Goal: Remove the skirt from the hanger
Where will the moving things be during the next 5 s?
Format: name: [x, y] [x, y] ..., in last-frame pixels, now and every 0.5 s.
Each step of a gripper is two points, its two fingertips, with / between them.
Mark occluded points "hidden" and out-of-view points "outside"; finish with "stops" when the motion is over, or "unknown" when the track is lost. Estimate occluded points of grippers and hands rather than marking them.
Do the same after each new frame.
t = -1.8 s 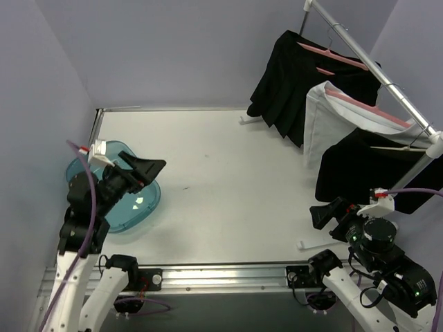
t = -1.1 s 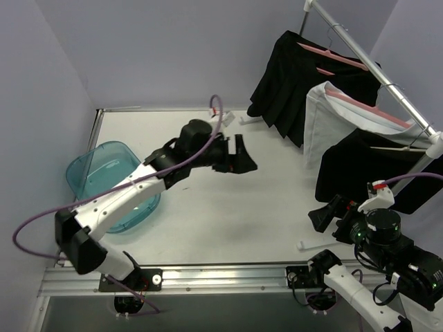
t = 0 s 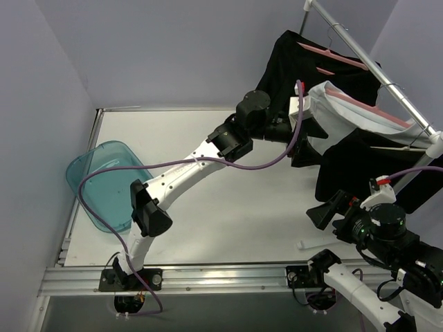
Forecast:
plain black skirt: [379, 173] [379, 171] [380, 168] [375, 157] [338, 160] [283, 188] [267, 191] [261, 193] [261, 195] [268, 191] [266, 191]
cream hanger: [401, 154] [402, 150] [402, 144] [392, 134] [354, 141] [300, 170] [281, 177] [277, 179] [280, 179] [289, 175] [292, 174]
white skirt: [357, 135] [357, 135] [357, 135] [357, 136] [361, 139] [363, 142] [361, 142] stops
robot's left gripper: [329, 136]/[329, 162] [346, 149]/[347, 163] [349, 146]/[349, 148] [334, 139]/[335, 141] [313, 143]/[313, 144] [257, 173]/[258, 174] [237, 183]/[237, 185] [236, 184]/[236, 185] [241, 184]/[242, 185] [231, 187]/[235, 199] [234, 194]/[234, 194]
robot's right gripper: [308, 211]/[331, 221] [315, 209]/[337, 219] [316, 208]/[339, 217] [317, 207]/[341, 216] [314, 204]/[339, 211] [298, 191]/[323, 194] [285, 158]/[303, 161] [279, 162]/[288, 164] [281, 167]/[281, 167] [295, 159]/[295, 159] [296, 161]/[296, 161]

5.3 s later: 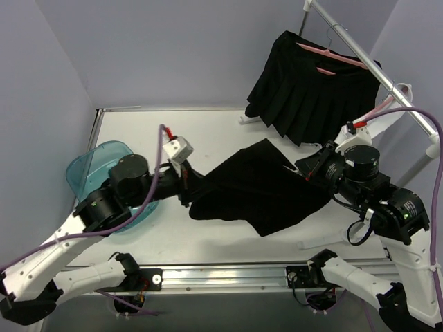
plain black skirt: [262, 190] [247, 196] [246, 215] [233, 203] [222, 186] [210, 163] [179, 178] [119, 137] [122, 168] [118, 175] [101, 182]
cream hanger: [293, 174] [281, 179] [268, 169] [244, 145] [239, 119] [245, 94] [252, 94] [241, 123] [242, 137] [244, 144] [244, 147]
robot's left gripper: [216, 184]/[216, 184] [195, 189]/[195, 189] [203, 195]/[203, 195] [223, 197]/[223, 197] [218, 193]/[218, 193] [211, 171]/[211, 171] [169, 130]/[169, 130] [118, 106]/[118, 106] [106, 137]/[106, 137] [89, 149]/[89, 149] [71, 152]/[71, 152]
robot's right gripper: [298, 162]/[298, 162] [296, 168]/[296, 168] [289, 161]/[289, 161] [265, 135]/[265, 135] [246, 107]/[246, 107] [251, 90]/[251, 90] [260, 83]/[260, 83] [259, 113]/[259, 113] [258, 125]/[258, 125] [260, 132]/[260, 132] [259, 135]/[259, 135]

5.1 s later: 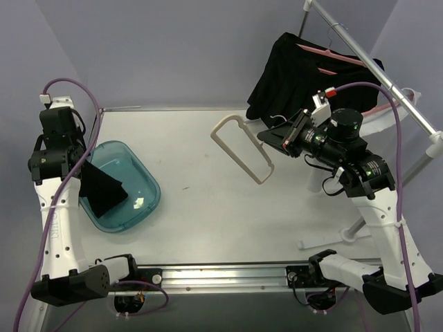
plain black skirt: [97, 184] [115, 183] [123, 190] [126, 194] stops
cream hanger: [244, 148] [244, 152] [250, 162] [256, 174] [259, 181] [260, 185] [259, 187] [255, 189] [244, 199] [243, 203] [245, 213]
robot's left gripper: [70, 152]/[71, 152] [117, 155]/[118, 155] [115, 180]/[116, 180] [111, 165]/[125, 153] [186, 117]/[195, 120] [203, 162]/[206, 177] [223, 178]/[227, 192] [228, 183]/[228, 184] [216, 191]/[216, 192] [215, 194]/[215, 194] [208, 197]/[208, 197]
robot's right gripper: [258, 135]/[258, 135] [259, 138]/[259, 138] [262, 147]/[262, 147] [268, 160]/[268, 160] [268, 165]/[268, 165] [268, 170]/[268, 170] [267, 171]/[267, 171] [261, 170]/[267, 171] [258, 166]/[270, 168] [261, 166]/[265, 167] [261, 176]/[261, 176]

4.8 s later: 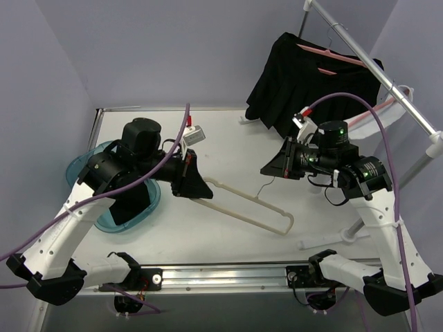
cream hanger: [244, 205] [246, 222] [253, 225] [249, 205] [253, 189] [288, 176] [315, 160] [342, 155] [358, 143] [382, 158] [397, 149]
robot's left gripper: [213, 195]/[213, 195] [209, 201]/[209, 201] [209, 198]/[209, 198] [213, 188]/[213, 188] [217, 178]/[217, 179] [251, 172]/[251, 173] [294, 157]/[295, 158] [317, 158]/[318, 159] [332, 148]/[333, 149] [351, 161]/[351, 162] [360, 145]/[360, 145]
robot's right gripper: [261, 171]/[261, 171] [262, 184]/[262, 184] [261, 195]/[267, 186] [274, 185]/[290, 176] [306, 207]/[306, 207] [312, 221]/[312, 221] [316, 219]/[316, 219] [318, 219]/[318, 219] [321, 218]/[321, 218] [322, 217]/[322, 217] [325, 217]/[325, 217]

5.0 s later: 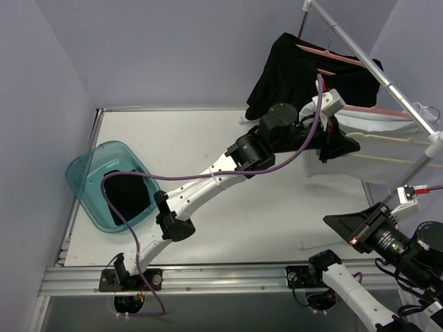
white skirt: [364, 140] [364, 140] [364, 140] [364, 140] [364, 140] [364, 141] [364, 141] [366, 141] [366, 130] [350, 138] [307, 147]
pink hanger: [370, 116] [370, 116] [370, 115] [370, 115] [370, 115] [370, 116] [370, 116] [374, 116] [371, 100] [350, 109] [313, 125]
robot's left gripper: [360, 146]/[361, 147] [359, 140]/[359, 141] [353, 147]/[353, 148] [326, 138]/[335, 160] [288, 88]/[299, 112] [302, 101]/[308, 126] [320, 112]/[323, 125] [328, 118]/[329, 120] [324, 106]/[325, 108] [305, 117]/[306, 118] [285, 129]/[286, 131]

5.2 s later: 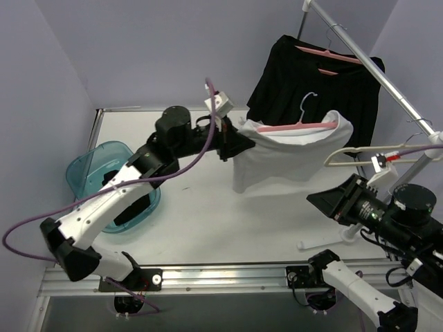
white skirt: [289, 151] [247, 182] [243, 192] [239, 200] [239, 196] [238, 202] [235, 199] [241, 198] [236, 199] [228, 198] [225, 199]
pink hanger: [297, 132] [256, 150] [253, 160] [251, 168] [253, 172] [252, 174] [254, 177] [258, 174] [258, 172] [240, 161] [232, 151]
robot's left gripper: [254, 141]/[256, 143] [216, 161]/[217, 163] [213, 170]/[215, 171] [216, 177]/[218, 178] [217, 181]/[219, 182] [217, 183]/[219, 183] [208, 183]/[213, 187] [204, 189]/[204, 189] [186, 184]/[186, 184] [203, 187]/[203, 187] [196, 206]/[196, 206]
robot's right gripper: [308, 197]/[311, 198] [280, 163]/[285, 164] [267, 154]/[276, 155] [260, 154]/[268, 155] [254, 161]/[261, 162] [246, 162]/[246, 162] [251, 163]/[251, 163] [258, 159]/[258, 159] [274, 162]/[274, 162] [247, 154]/[247, 154] [244, 126]/[244, 126]

